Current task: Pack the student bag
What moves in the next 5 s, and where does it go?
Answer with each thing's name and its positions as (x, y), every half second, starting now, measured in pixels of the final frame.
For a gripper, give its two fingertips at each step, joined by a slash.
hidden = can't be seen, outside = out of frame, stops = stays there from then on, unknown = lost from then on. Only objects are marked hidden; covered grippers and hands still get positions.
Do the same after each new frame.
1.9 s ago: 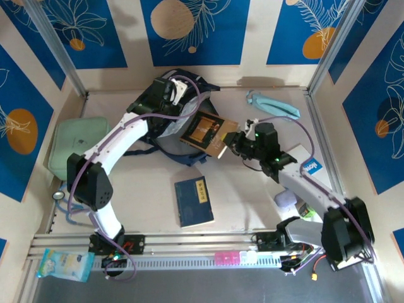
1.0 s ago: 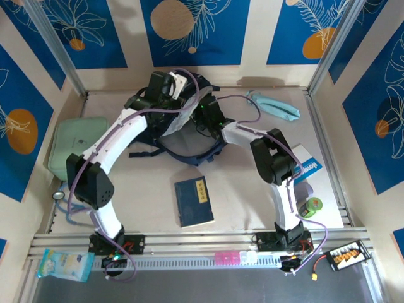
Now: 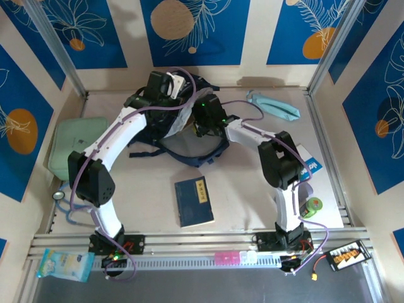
dark blue book with yellow label: (194, 201) (194, 201) (194, 201) (195, 201) (205, 198) (218, 191) (218, 190) (218, 190) (218, 187) (215, 169) (211, 152)
left gripper: (181, 102)/(179, 104) (179, 113)/(177, 118) (177, 124)/(175, 131) (171, 126)/(169, 134) (176, 128)/(173, 136) (193, 138)/(187, 147) (199, 155)/(190, 163) (205, 172)/(193, 179) (210, 182)/(196, 188) (208, 165)/(198, 170) (205, 148)/(200, 152)
right gripper: (191, 119)/(196, 132) (191, 145)/(197, 156) (191, 171)/(198, 181) (190, 190)/(199, 198) (206, 186)/(212, 196) (223, 176)/(226, 185) (224, 177)/(226, 186) (225, 177)/(226, 188) (226, 175)/(228, 187) (229, 166)/(234, 176) (232, 157)/(239, 165)

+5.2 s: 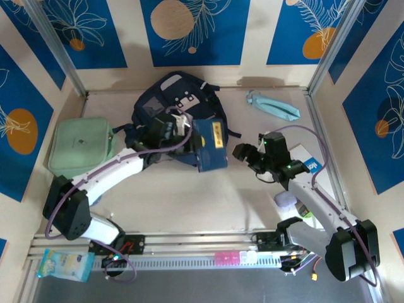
navy backpack: (181, 118) (181, 118) (181, 118) (181, 118) (181, 118) (181, 118) (181, 118) (181, 118) (185, 122) (188, 124) (189, 125)
dark blue book with yellow label: (210, 145) (198, 111) (200, 105) (207, 108) (225, 114) (235, 121) (244, 127) (253, 134) (233, 135) (213, 132) (197, 118)
left gripper: (205, 141)/(201, 145) (192, 111)/(190, 114) (193, 105)/(191, 108) (194, 110)/(192, 115) (196, 121)/(193, 130) (199, 127)/(194, 134) (201, 133)/(196, 138) (203, 140)/(198, 143) (200, 127)/(197, 130) (197, 117)/(196, 120) (197, 115)/(195, 118)
right gripper: (234, 153)/(242, 161) (222, 129)/(226, 144) (212, 120)/(213, 134) (215, 119)/(217, 129) (231, 123)/(233, 126) (239, 130)/(241, 133) (247, 137)/(249, 139) (254, 143)/(256, 146) (236, 143)/(238, 146) (218, 140)/(219, 142) (201, 124)/(202, 127)

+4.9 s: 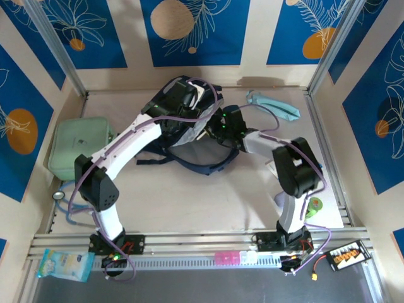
navy backpack: (189, 125) (189, 125) (189, 125) (186, 126) (180, 127) stops
white and blue notebook: (294, 167) (294, 167) (294, 167) (294, 167) (294, 167) (294, 167) (293, 166) (282, 166) (263, 167) (250, 177) (249, 177)
left gripper: (197, 116)/(195, 118) (195, 114)/(193, 116) (192, 112)/(190, 114) (187, 119)/(185, 122) (192, 138)/(187, 145) (185, 140)/(179, 148) (181, 137)/(176, 146) (183, 137)/(178, 146) (186, 136)/(181, 146) (191, 134)/(185, 143) (226, 152)/(218, 159)
right gripper: (203, 124)/(205, 127) (191, 122)/(193, 125) (196, 122)/(197, 133) (203, 131)/(210, 144) (235, 142)/(244, 153) (259, 143)/(274, 162) (269, 143)/(287, 165) (257, 146)/(276, 167) (236, 153)/(256, 169) (223, 167)/(243, 180) (259, 157)/(273, 175)

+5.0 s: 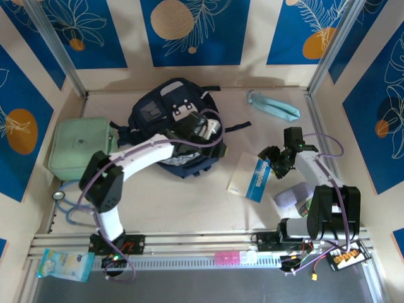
white and blue notebook: (249, 177) (249, 177) (248, 176) (247, 174) (247, 173) (247, 175) (246, 175) (250, 155) (226, 137) (215, 134) (209, 133)
left gripper: (226, 152)/(218, 159) (240, 172)/(232, 173) (238, 173)/(231, 173) (236, 174)/(230, 173) (235, 174)/(230, 174) (235, 174)/(230, 174) (235, 174)/(229, 174) (231, 137)/(225, 144) (217, 128)/(207, 137) (209, 126)/(198, 137) (202, 124)/(192, 135)
right gripper: (259, 157)/(273, 175) (259, 169)/(271, 182) (257, 167)/(269, 179) (256, 165)/(266, 177) (255, 165)/(264, 176) (253, 169)/(262, 178) (254, 172)/(258, 177) (253, 150)/(256, 154) (231, 131)/(233, 134) (219, 128)/(220, 131) (213, 129)/(214, 132)

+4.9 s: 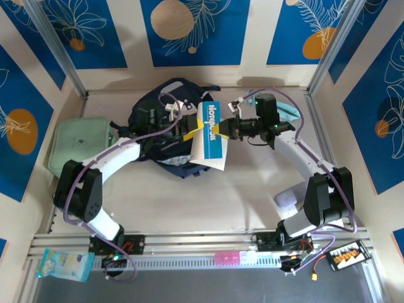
white and blue notebook: (209, 133) (207, 133) (204, 136) (200, 135) (179, 104) (177, 97) (176, 96) (178, 101) (201, 103) (231, 111) (244, 118)
left gripper: (203, 124)/(193, 136) (198, 124)/(188, 134) (194, 131)/(191, 134) (188, 131)/(187, 133) (171, 105)/(170, 107) (169, 98)/(167, 101) (169, 98)/(167, 100) (169, 100)/(166, 109) (176, 111)/(172, 121) (193, 135)/(185, 142) (201, 147)/(192, 153)
right gripper: (212, 129)/(213, 132) (217, 129)/(218, 133) (214, 133)/(215, 136) (213, 131)/(218, 140) (205, 130)/(212, 143) (192, 118)/(193, 133) (188, 114)/(187, 124) (188, 114)/(189, 120) (207, 114)/(209, 118) (234, 123)/(235, 125) (246, 131)/(247, 134)

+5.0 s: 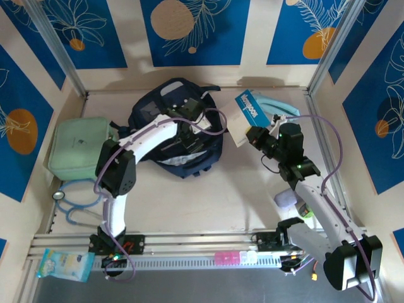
white and blue notebook: (244, 118) (246, 122) (249, 124) (243, 137) (214, 143) hidden hidden hidden hidden hidden hidden
left gripper: (201, 147)/(192, 153) (198, 150)/(194, 151) (191, 134)/(189, 136) (191, 122)/(188, 124) (192, 118)/(191, 120) (192, 117)/(190, 120) (192, 117)/(190, 119) (192, 120)/(190, 122) (191, 125)/(189, 127) (185, 130)/(183, 133) (171, 136)/(167, 141)
right gripper: (246, 131)/(247, 134) (247, 134)/(249, 136) (249, 136)/(251, 139) (244, 148)/(245, 150) (218, 149)/(220, 152) (206, 140)/(207, 143) (194, 130)/(195, 134) (195, 130)/(198, 136) (207, 135)/(213, 146) (213, 138)/(220, 151) (213, 138)/(218, 149)

